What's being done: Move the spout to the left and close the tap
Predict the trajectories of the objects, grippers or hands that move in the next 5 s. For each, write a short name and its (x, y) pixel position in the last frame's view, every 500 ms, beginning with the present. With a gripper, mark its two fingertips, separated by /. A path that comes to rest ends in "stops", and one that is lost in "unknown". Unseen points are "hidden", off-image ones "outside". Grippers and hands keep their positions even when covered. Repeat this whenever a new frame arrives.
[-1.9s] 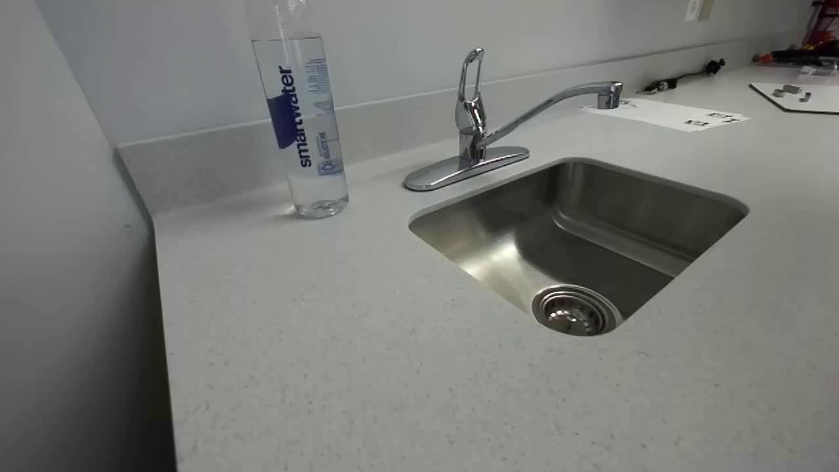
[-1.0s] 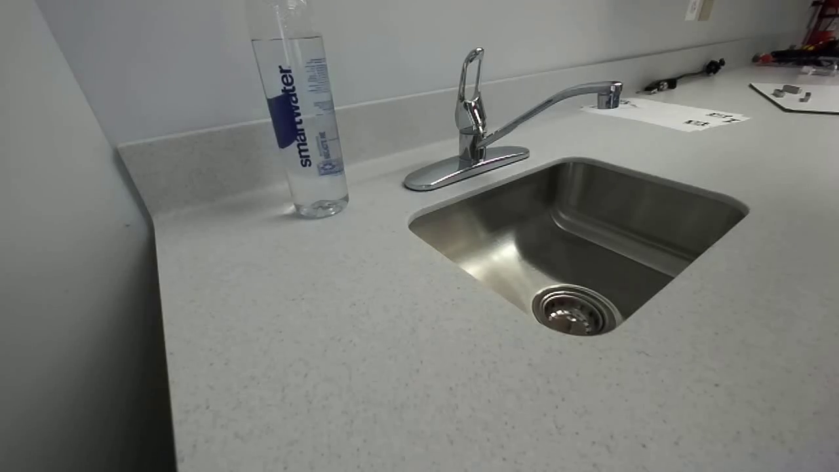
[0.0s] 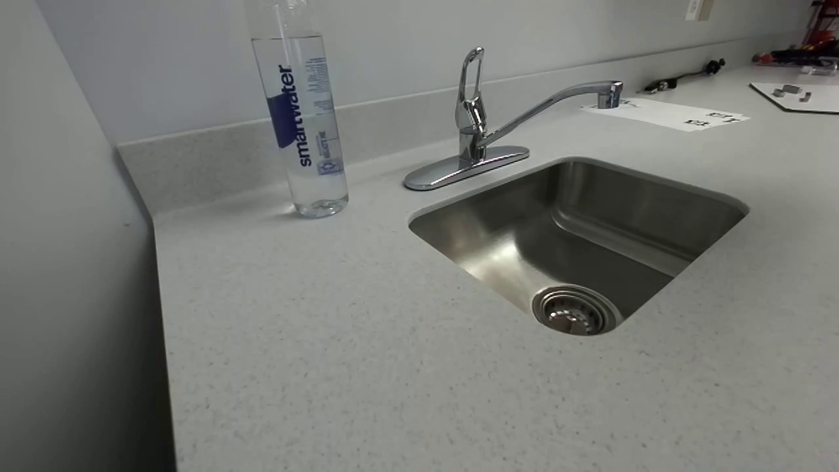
chrome faucet spout: (551, 106) (551, 106) (551, 106) (551, 106) (551, 106) (551, 106) (551, 106) (549, 107) (539, 109) (516, 113) (492, 116)
gripper: outside (820, 90)/outside (734, 107)/(754, 115) (721, 109)/(738, 118) (711, 102)/(726, 110) (653, 95)/(654, 106) (598, 103)/(588, 113) (581, 101)/(568, 109) (576, 107)/(562, 114) (560, 119)/(545, 122) (535, 127)/(516, 127)

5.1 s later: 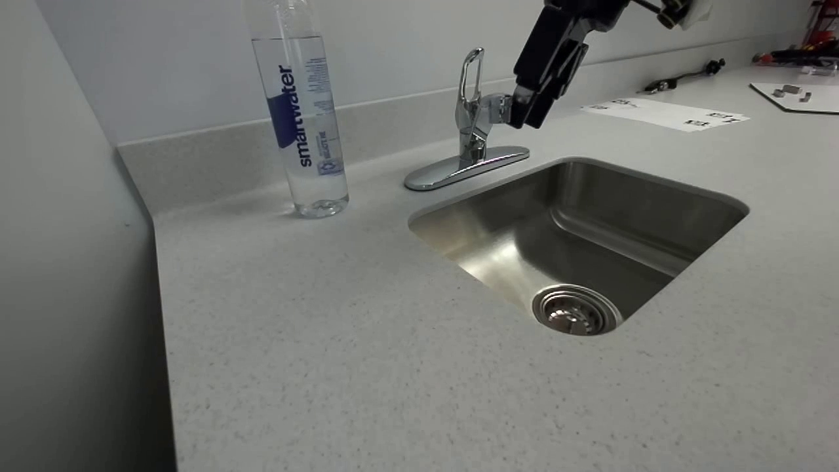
chrome faucet spout: (489, 117) (477, 119) (471, 119) stops
gripper: (530, 128)/(511, 128) (505, 130)/(485, 132) (494, 129)/(476, 134) (484, 129)/(467, 135) (485, 130)/(467, 136) (494, 141)/(480, 148) (509, 109)/(498, 114) (551, 17)/(544, 4) (518, 30)/(504, 23) (471, 50)/(453, 44) (460, 55)/(441, 48)

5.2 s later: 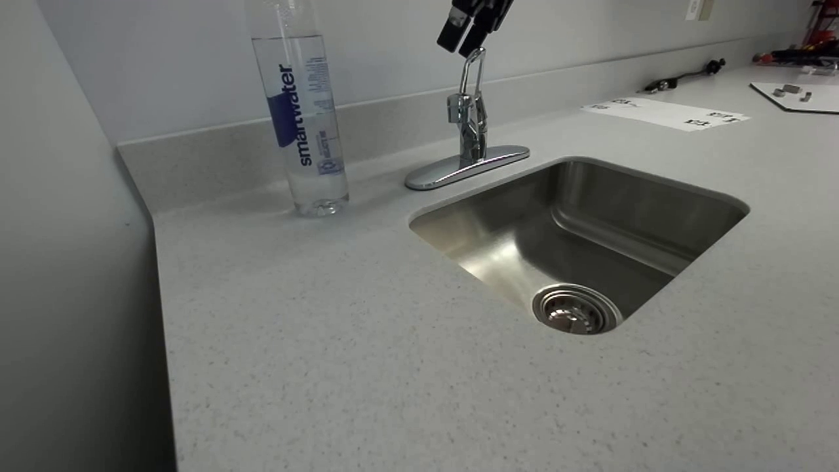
chrome tap lever handle: (471, 85) (476, 88) (480, 91) (482, 92) (482, 92) (482, 92) (488, 97) (493, 98) stops
gripper: (464, 60)/(445, 53) (494, 63)/(480, 50) (539, 79)/(533, 68) (537, 82)/(530, 74) (501, 59)/(488, 51) (486, 59)/(470, 56) (496, 78)/(481, 78) (517, 89)/(503, 92) (515, 88)/(502, 93) (492, 74)/(479, 84) (500, 61)/(490, 67)

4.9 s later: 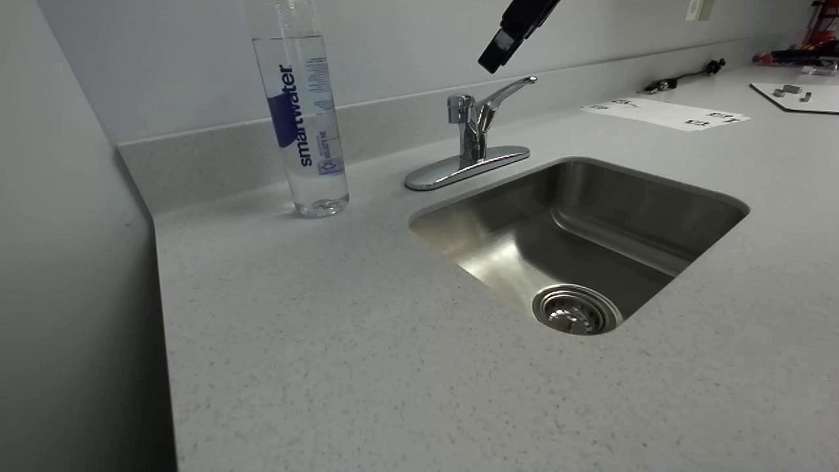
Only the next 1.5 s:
gripper: (495, 64)/(484, 71) (543, 10)/outside outside outside

